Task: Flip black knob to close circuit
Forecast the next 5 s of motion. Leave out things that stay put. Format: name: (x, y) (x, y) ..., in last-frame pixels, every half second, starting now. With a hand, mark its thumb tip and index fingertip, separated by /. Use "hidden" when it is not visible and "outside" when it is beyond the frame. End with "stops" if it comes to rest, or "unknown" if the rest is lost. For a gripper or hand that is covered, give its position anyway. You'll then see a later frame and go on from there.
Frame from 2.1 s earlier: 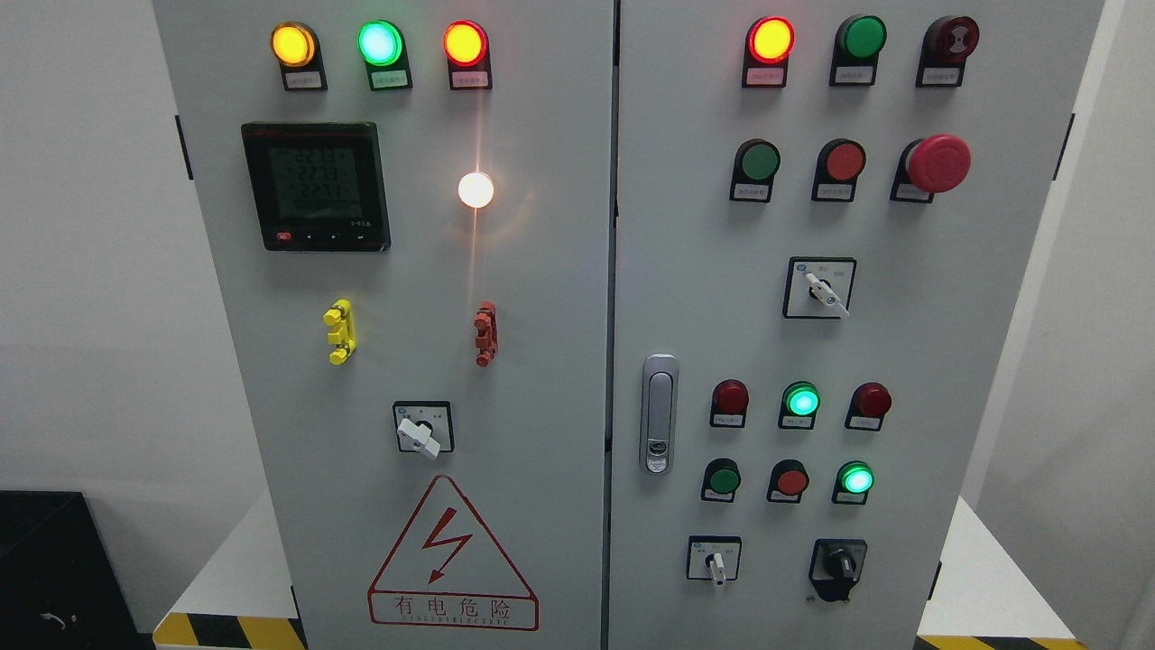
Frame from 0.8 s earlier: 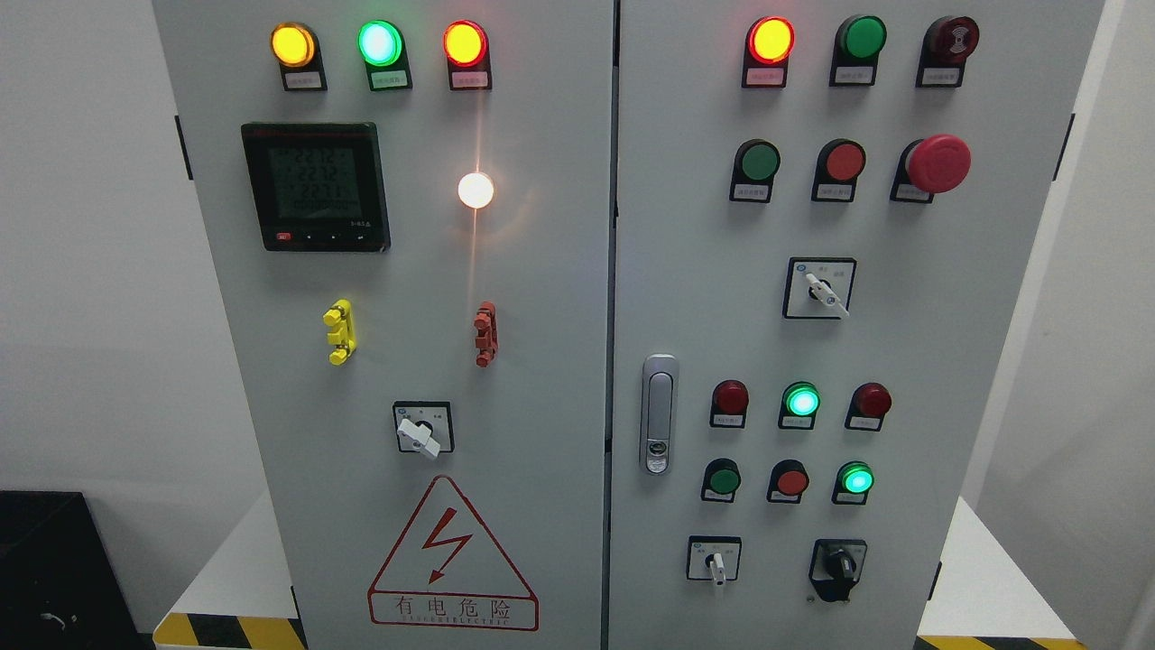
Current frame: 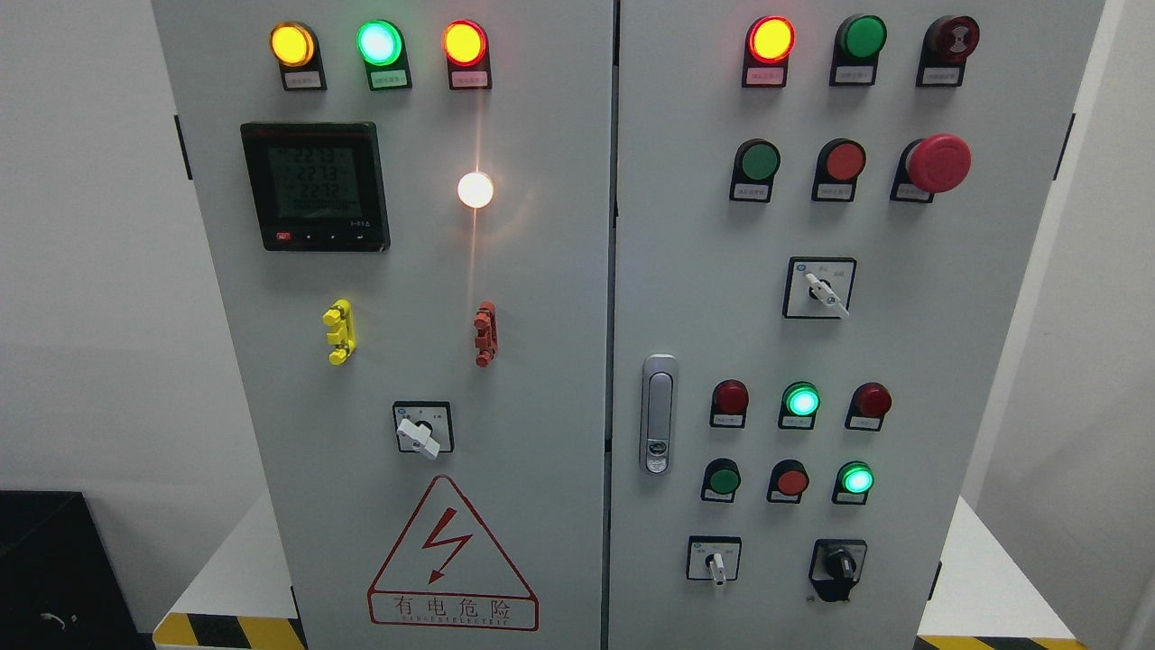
robot hand: outside outside outside outside outside outside outside (805, 625)/(876, 623) (808, 602)/(881, 600) (812, 591)/(884, 589) (822, 590)/(896, 587)

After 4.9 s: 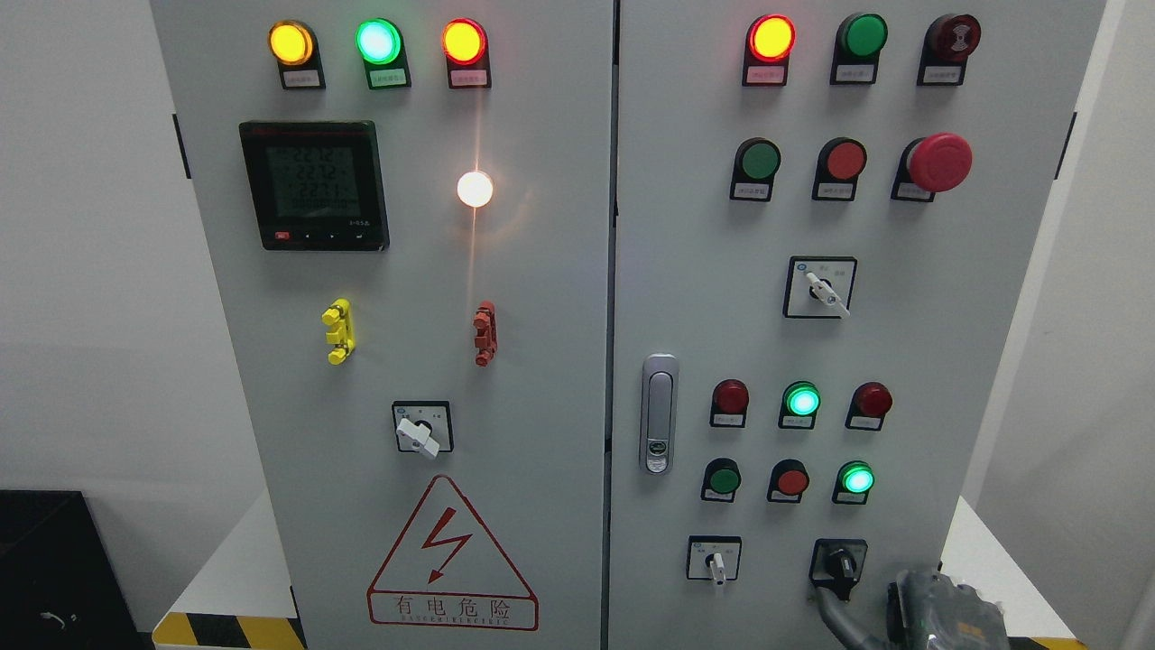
robot hand: (821, 590)/(895, 587) (825, 589)/(899, 585) (843, 596)/(915, 587) (849, 595)/(921, 586) (853, 593)/(924, 583) (850, 590)/(921, 580) (832, 585)/(903, 580) (823, 585)/(895, 583) (811, 597)/(883, 594) (809, 615)/(848, 636) outside

